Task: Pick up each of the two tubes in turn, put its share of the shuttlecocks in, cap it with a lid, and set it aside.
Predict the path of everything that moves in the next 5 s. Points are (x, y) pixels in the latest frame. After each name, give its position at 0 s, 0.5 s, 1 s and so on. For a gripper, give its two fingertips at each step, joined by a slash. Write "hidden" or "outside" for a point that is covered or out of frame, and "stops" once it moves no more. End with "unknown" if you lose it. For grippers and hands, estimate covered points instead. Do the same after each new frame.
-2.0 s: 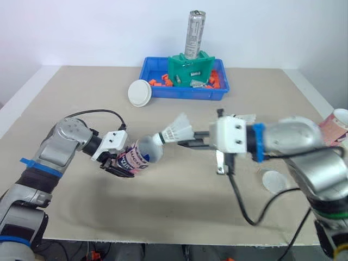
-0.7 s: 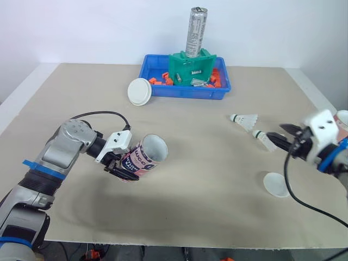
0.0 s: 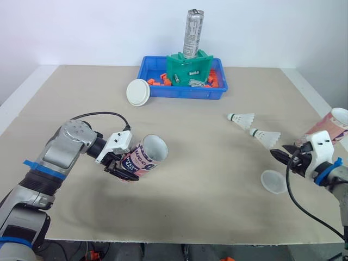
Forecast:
white shuttlecock: (266, 138) (266, 138) (266, 137) (246, 105) (184, 135) (177, 137) (166, 143) (151, 151) (151, 152) (151, 152) hidden
white shuttlecock: (243, 120) (243, 120) (243, 120) (243, 120) (243, 120) (243, 120) (243, 120) hidden (243, 120) (243, 120) (226, 125)
right gripper: (270, 151)/(282, 146) (259, 147)/(271, 142) (262, 145)/(265, 142) (244, 117)/(249, 115) (188, 146)/(189, 141) (183, 147)/(186, 142) (180, 147)/(181, 135) (193, 145)/(191, 123) (241, 138)/(252, 129) (234, 131)/(242, 126) (219, 134)/(225, 130)

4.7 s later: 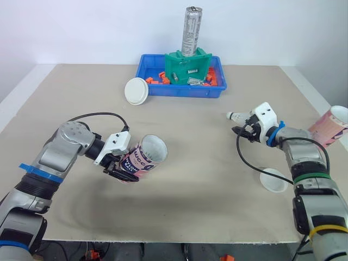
pink shuttlecock tube with navy lettering: (142, 158) (142, 158) (142, 158) (142, 159) (142, 159) (141, 159) (134, 161) (147, 148) (165, 143) (189, 150) (187, 154)
white shuttlecock: (243, 120) (215, 129) (187, 138) (160, 146) (153, 149) (151, 150) hidden hidden (168, 129) (191, 135) (189, 141)
left gripper: (139, 180)/(136, 153) (139, 180)/(136, 154) (139, 181)/(136, 154) (139, 181)/(136, 154) (139, 181)/(136, 154) (138, 181)/(135, 154) (135, 181)/(133, 156) (152, 171)/(150, 147) (171, 167)/(170, 144) (196, 173)/(194, 152) (195, 176)/(193, 156)
right gripper: (232, 128)/(238, 125) (210, 137)/(216, 133) (189, 147)/(193, 141) (170, 159)/(169, 146) (164, 140)/(161, 129) (150, 160)/(148, 157) (134, 158)/(133, 155) (183, 148)/(180, 136) (228, 150)/(224, 133) (266, 171)/(263, 154) (266, 170)/(265, 162)

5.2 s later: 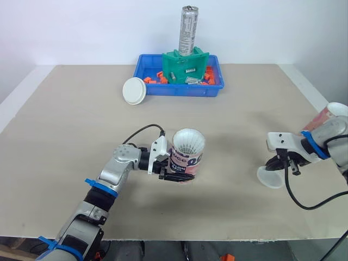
pink shuttlecock tube with navy lettering: (186, 156) (183, 163) (182, 162) (183, 161) (183, 161) (182, 161) (181, 161) stops
white shuttlecock: (188, 143) (184, 154) (183, 150) hidden hidden hidden hidden hidden hidden hidden hidden
translucent white plastic lid: (271, 177) (263, 166) (220, 137) (193, 145) (187, 147) (185, 147) (184, 147) (182, 147) stops
left gripper: (195, 177)/(193, 157) (190, 185)/(189, 164) (190, 183)/(189, 163) (188, 184)/(189, 163) (187, 184)/(189, 163) (187, 183)/(188, 163) (186, 183)/(188, 162) (185, 182)/(187, 162) (184, 181)/(185, 161) (179, 178)/(179, 157) (162, 170)/(162, 146)
right gripper: (265, 169)/(265, 165) (258, 157)/(258, 154) (214, 125)/(213, 120) (185, 134)/(183, 130) (179, 139)/(173, 130) (179, 144)/(167, 129) (180, 145)/(173, 135) (180, 147)/(177, 144) (183, 140)/(179, 130) (192, 129)/(188, 110) (186, 148)/(185, 125)

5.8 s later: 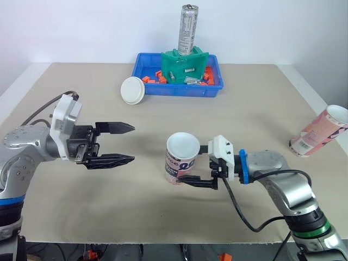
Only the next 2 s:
pink shuttlecock tube with navy lettering: (182, 158) (182, 157) (207, 147) (248, 132) (272, 123)
translucent white plastic lid: (183, 145) (184, 143) (212, 133) (258, 117) (286, 108)
left gripper: (135, 158)/(135, 128) (143, 155)/(141, 126) (158, 148)/(155, 120) (178, 138)/(174, 112) (190, 133)/(185, 107)
right gripper: (178, 178)/(181, 151) (172, 172)/(175, 151) (191, 162)/(198, 146) (227, 149)/(239, 137) (249, 142)/(263, 131)

